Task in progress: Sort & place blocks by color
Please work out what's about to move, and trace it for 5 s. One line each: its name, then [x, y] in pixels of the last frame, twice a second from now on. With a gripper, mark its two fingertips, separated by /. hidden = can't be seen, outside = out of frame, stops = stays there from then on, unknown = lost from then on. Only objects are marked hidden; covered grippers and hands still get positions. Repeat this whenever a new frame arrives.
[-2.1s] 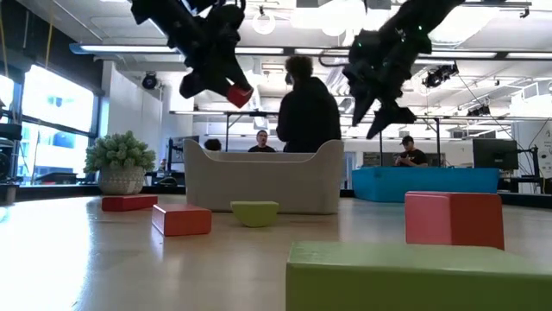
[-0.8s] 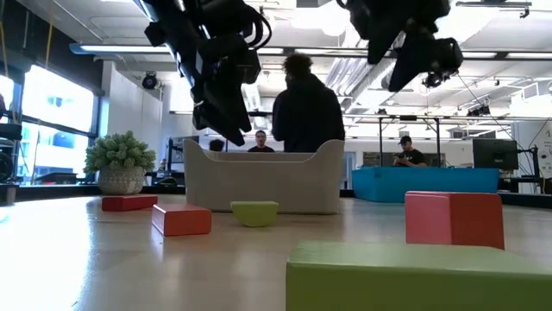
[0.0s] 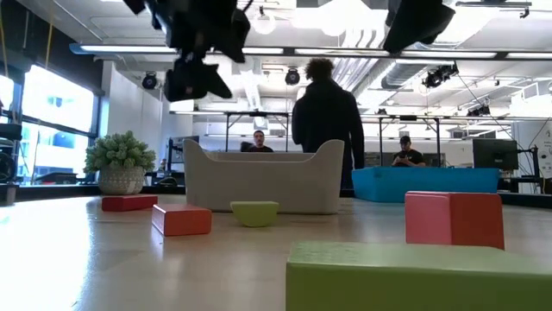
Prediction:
red hexagonal block: [454, 222] [454, 222] [435, 217] [417, 212] [393, 193] [348, 119] [304, 44] [294, 27] [293, 25] [292, 22] [271, 37]
robot's left gripper: [232, 99]/[243, 70] [204, 70]/[217, 29] [203, 69]/[218, 30] [216, 79]/[233, 45] [234, 86]/[247, 56] [250, 86]/[254, 61] [273, 61]/[271, 38] [284, 49]/[282, 26] [286, 44]/[285, 26] [287, 36]/[286, 25] [272, 59]/[271, 48]
robot's right gripper: [414, 0]/[390, 49] [453, 107]/[397, 128] [494, 221]/[417, 214] [457, 220]/[427, 219] [380, 182]/[368, 184] [318, 97]/[317, 105] [294, 27]/[297, 39] [289, 12]/[292, 25] [287, 15]/[290, 27] [286, 13]/[290, 30] [283, 12]/[291, 36]

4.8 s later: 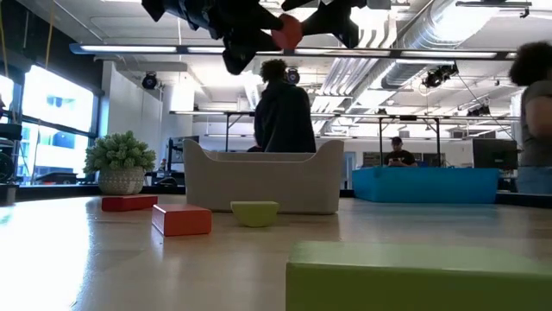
red hexagonal block: [287, 32] [247, 46] [99, 43] [10, 41] hidden hidden hidden hidden hidden hidden hidden
robot's left gripper: [281, 46]/[281, 35] [242, 59]/[243, 48] [120, 73]/[118, 62] outside outside outside outside [107, 86]/[99, 71] [162, 96]/[168, 92] [152, 103]/[168, 92] [140, 133]/[163, 126]
robot's right gripper: [284, 10]/[290, 32] [284, 16]/[291, 38] [283, 28]/[291, 48] [287, 40]/[295, 59] [291, 44]/[298, 63] [292, 47]/[300, 64] [293, 59]/[302, 74] [281, 40]/[291, 56] [284, 33]/[296, 45] [302, 66]/[316, 74] [306, 72]/[318, 80]

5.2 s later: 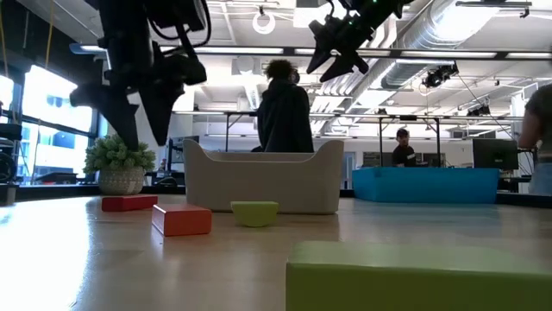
long flat red block: [129, 203] [129, 203] [129, 203] [129, 203] [129, 203] [129, 201] [155, 149] [201, 97] [236, 85] [241, 120] [243, 141]
robot's left gripper: [142, 150]/[166, 146] [125, 174]/[151, 173] [120, 174]/[141, 174] [123, 192]/[144, 195] [119, 208]/[136, 214] [121, 205]/[125, 208] [129, 156]/[133, 158] [202, 87]/[204, 82] [225, 109]/[226, 104] [228, 153]/[229, 149] [227, 152]/[229, 145]
robot's right gripper: [307, 73]/[319, 81] [307, 73]/[318, 81] [307, 74]/[319, 82] [308, 75]/[319, 83] [305, 72]/[316, 81] [302, 69]/[313, 78] [296, 64]/[307, 75] [292, 49]/[306, 66] [299, 28]/[316, 51] [311, 0]/[330, 30] outside/[329, 0]

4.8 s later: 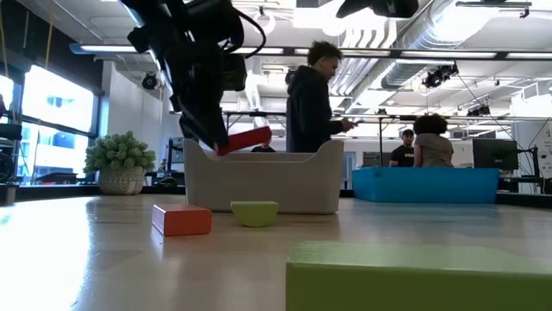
long green block: [423, 282] [423, 282] [423, 282] [423, 282] [423, 282] [423, 282] [403, 263] [360, 234] [328, 188] [335, 134] [326, 102]
robot's left gripper: [227, 152]/[229, 147] [232, 150]/[237, 137] [226, 100]/[230, 74] [195, 24]/outside [192, 22]/outside [203, 32]/outside [214, 44]/[216, 9] [224, 55]/[226, 26] [233, 79]/[238, 60] [221, 98]/[226, 85] [216, 104]/[222, 97]
robot's right gripper: outside/[338, 18] outside outside/[331, 0] [419, 30]/[388, 103] [421, 169]/[369, 199] outside/[405, 290] [430, 307]/[409, 283] [409, 281]/[397, 268] [341, 196]/[338, 189] [374, 118]/[370, 115] [339, 103]/[341, 100]

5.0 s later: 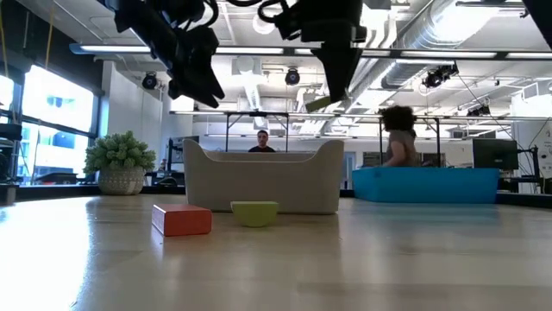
long green block: [326, 102] [348, 80] [373, 98] [386, 105] [392, 128] [398, 151] hidden hidden hidden hidden hidden
robot's left gripper: [216, 104]/[222, 97] [212, 123]/[221, 118] [223, 144]/[234, 138] [228, 159]/[240, 157] [226, 169]/[238, 168] [224, 170]/[237, 169] [221, 172]/[233, 172] [221, 177]/[233, 177] [219, 183]/[230, 184] [223, 181]/[228, 182] [208, 141]/[214, 140]
robot's right gripper: [339, 103]/[341, 100] [351, 81]/[357, 80] [376, 98]/[381, 98] [389, 104]/[393, 104] [395, 124]/[399, 124] [406, 157]/[410, 158] [398, 160]/[405, 161] [394, 161]/[402, 162] [394, 161]/[401, 162] [392, 161]/[400, 162] [371, 143]/[380, 148]

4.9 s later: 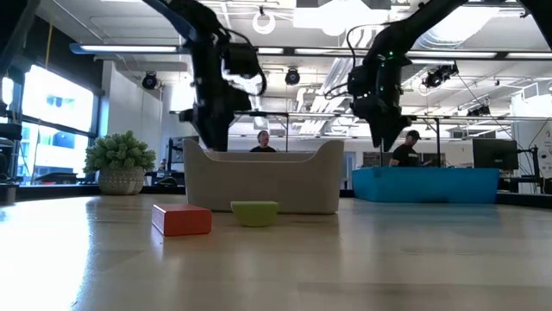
chunky red block: [216, 157] [146, 110] [75, 64] hidden hidden hidden hidden hidden hidden hidden hidden
robot's left gripper: [214, 151]/[219, 151] [175, 100]/[180, 98] [115, 68]/[115, 62] outside outside outside outside outside outside outside [100, 19]/outside
robot's right gripper: [378, 149]/[387, 153] [352, 127]/[359, 135] [336, 99]/[341, 112] [326, 74]/[328, 93] [329, 33]/[326, 62] [316, 5]/[301, 39] [287, 35]/[272, 63] [278, 84]/[262, 105] [264, 136]/[250, 149] [251, 183]/[246, 188] [258, 212]/[253, 214]

